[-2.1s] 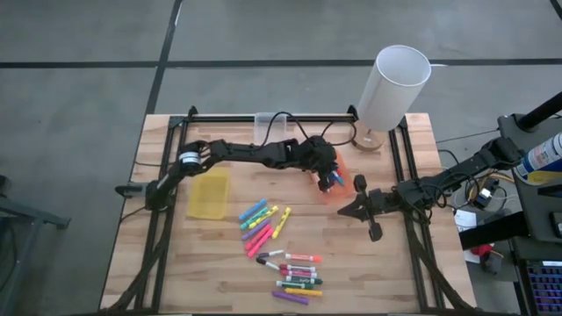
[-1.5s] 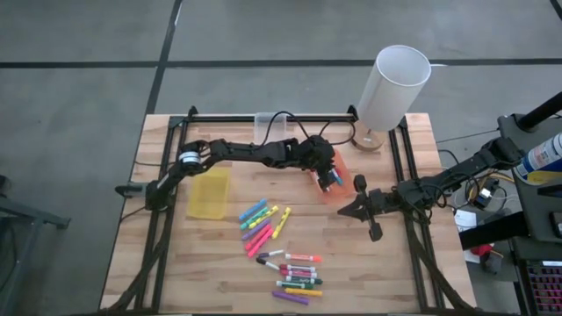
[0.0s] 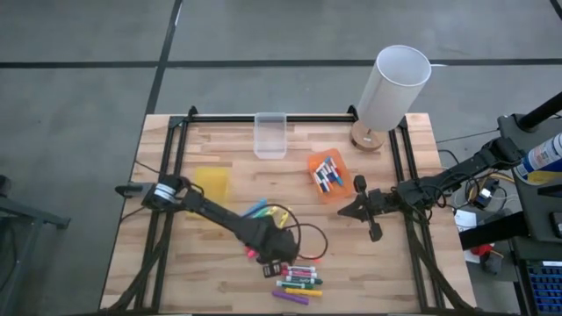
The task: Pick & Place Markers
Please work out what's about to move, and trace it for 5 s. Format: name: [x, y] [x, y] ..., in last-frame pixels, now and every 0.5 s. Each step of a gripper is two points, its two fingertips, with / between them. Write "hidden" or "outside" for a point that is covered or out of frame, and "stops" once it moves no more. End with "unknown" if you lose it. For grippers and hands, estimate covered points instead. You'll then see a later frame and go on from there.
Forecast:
robot's left gripper: [274, 248]/[275, 252] [275, 252]/[276, 257] [275, 252]/[276, 256] [280, 250]/[280, 251] [291, 215]/[291, 217] [317, 174]/[317, 176] [326, 154]/[327, 155] [322, 155]/[322, 156] [323, 155]/[324, 156] [328, 160]/[328, 161] [327, 160]/[329, 163]

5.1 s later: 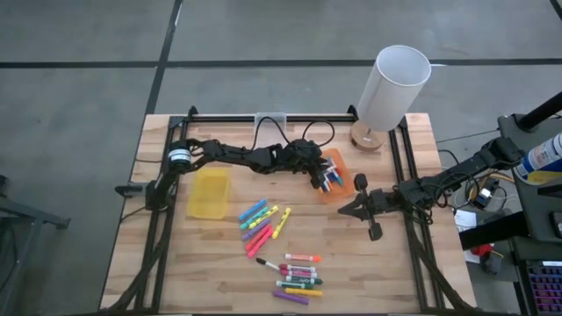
thin white marker with black cap: [268, 264] [268, 264] [268, 264] [268, 264] [268, 264] [268, 264] [269, 261] [274, 250] [293, 234] [302, 220] [304, 220]
orange-capped marker: [303, 257] [303, 257] [303, 257] [303, 257] [303, 257] [303, 257] [303, 257] [303, 255] [304, 251] [304, 245] [305, 236]
maroon-capped marker: [298, 268] [298, 268] [298, 268] [298, 268] [298, 268] [298, 268] [299, 265] [300, 261] [300, 258] stops
robot's left gripper: [327, 159]/[329, 164] [321, 174]/[323, 181] [302, 226]/[302, 234] [282, 253]/[282, 262] [272, 263]/[272, 271] [270, 258]/[269, 266] [270, 259]/[270, 264] [275, 253]/[275, 255] [292, 235]/[292, 237] [301, 214]/[302, 216] [302, 217]/[302, 219]
robot's right gripper: [338, 212]/[338, 211] [338, 212]/[338, 212] [337, 213]/[337, 213] [337, 212]/[337, 212] [337, 212]/[337, 212] [337, 212]/[337, 212] [337, 212]/[337, 212] [337, 212]/[337, 212] [334, 215]/[334, 215] [320, 225]/[318, 215] [310, 230]/[308, 218]

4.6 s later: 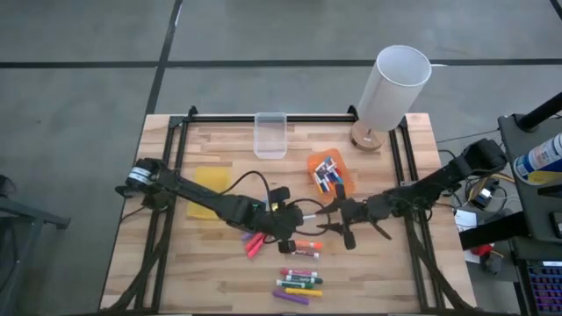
thin white marker with black cap: [303, 218] [304, 220] [304, 222] [306, 223] [327, 187] [330, 178] stops
orange-capped marker: [304, 243] [305, 234] [306, 227] [306, 222] [306, 219] [306, 221] [305, 226] [305, 228] [305, 225] stops
robot's left gripper: [302, 215]/[302, 217] [302, 217]/[302, 219] [302, 217]/[302, 220] [301, 211]/[303, 219] [301, 210]/[303, 220] [301, 210]/[303, 220] [301, 210]/[303, 220] [301, 210]/[304, 220] [302, 214]/[303, 223] stops
robot's right gripper: [317, 226]/[315, 214] [308, 229]/[307, 219] [308, 225]/[308, 222] [310, 223]/[309, 222] [328, 187]/[329, 186] [334, 182]/[335, 181] [332, 185]/[337, 178] stops

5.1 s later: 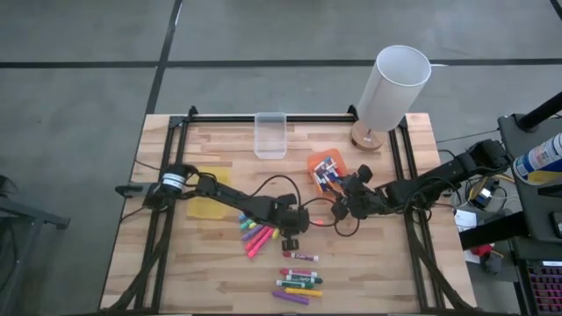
orange-capped marker: [305, 221] [285, 201] [236, 184] [209, 191] [209, 195] [215, 199] stops
maroon-capped marker: [300, 256] [300, 256] [300, 256] [300, 256] [300, 256] [300, 256] [300, 256] [300, 256] [301, 256] [301, 255] [290, 240]
robot's left gripper: [301, 223]/[302, 226] [279, 201]/[279, 204] [222, 181]/[224, 183] [198, 196]/[200, 198] [203, 202]/[205, 204] [208, 198]/[215, 203] [259, 198]/[262, 206] [296, 224]/[297, 234] [304, 247]/[304, 256] [300, 251]/[299, 260] [299, 251]/[299, 253]

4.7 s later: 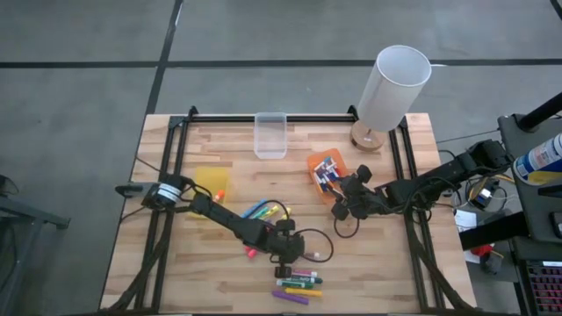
maroon-capped marker: [301, 255] [283, 230] [264, 205] [243, 188] [224, 187] [207, 195] [212, 197] [211, 194] stops
robot's left gripper: [300, 251]/[300, 257] [290, 237]/[291, 240] [258, 199]/[260, 203] [240, 187]/[242, 190] [211, 181]/[213, 183] [206, 199]/[208, 201] [208, 194]/[213, 198] [233, 193]/[238, 199] [281, 223]/[282, 231] [297, 252]/[297, 261] [296, 266]/[295, 274]

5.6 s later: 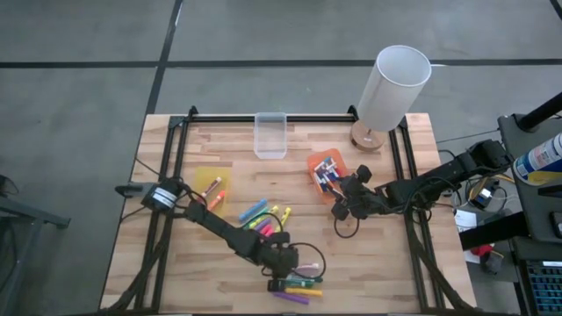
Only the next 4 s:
pink-capped marker: [300, 268] [284, 235] [255, 202] [220, 186] [211, 195] stops
dark teal-capped marker: [304, 278] [305, 269] [306, 259] [306, 249] [306, 238] [307, 226] [307, 216] [308, 206] [308, 203]
robot's left gripper: [294, 264]/[293, 272] [289, 245]/[289, 248] [241, 195]/[242, 198] [208, 190]/[211, 191] [208, 203]/[211, 204] [208, 201]/[213, 203] [224, 195]/[231, 200] [282, 235]/[282, 244] [288, 266]/[287, 276]

